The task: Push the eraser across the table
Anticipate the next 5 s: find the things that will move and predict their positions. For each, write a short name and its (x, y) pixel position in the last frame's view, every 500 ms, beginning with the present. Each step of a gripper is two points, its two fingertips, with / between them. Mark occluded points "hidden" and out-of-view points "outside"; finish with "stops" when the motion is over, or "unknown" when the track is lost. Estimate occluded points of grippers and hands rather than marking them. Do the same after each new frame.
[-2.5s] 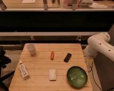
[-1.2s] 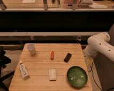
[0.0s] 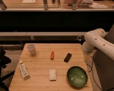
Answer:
robot's right gripper: (85, 61)/(82, 49) (84, 60)/(80, 49) (82, 59)/(78, 48) (80, 58)/(76, 48) (79, 59)/(75, 49) (78, 59)/(75, 49) (77, 60)/(73, 50) (76, 60)/(73, 50) (76, 60)/(73, 50) stops

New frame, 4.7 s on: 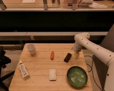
black eraser: (68, 58) (68, 58) (68, 58) (68, 58) (68, 58) (66, 58) (65, 58) (65, 58) (64, 58) (64, 59) (64, 59)
robot's right gripper: (75, 59)/(72, 51) (75, 59)/(72, 52) (74, 56)/(73, 54) (72, 56)/(72, 56) (71, 57)/(71, 56) (68, 57)/(68, 56) (68, 57)/(67, 57) (67, 57)/(67, 57) (67, 57)/(67, 57) (67, 57)/(66, 57) (66, 58)/(66, 57)

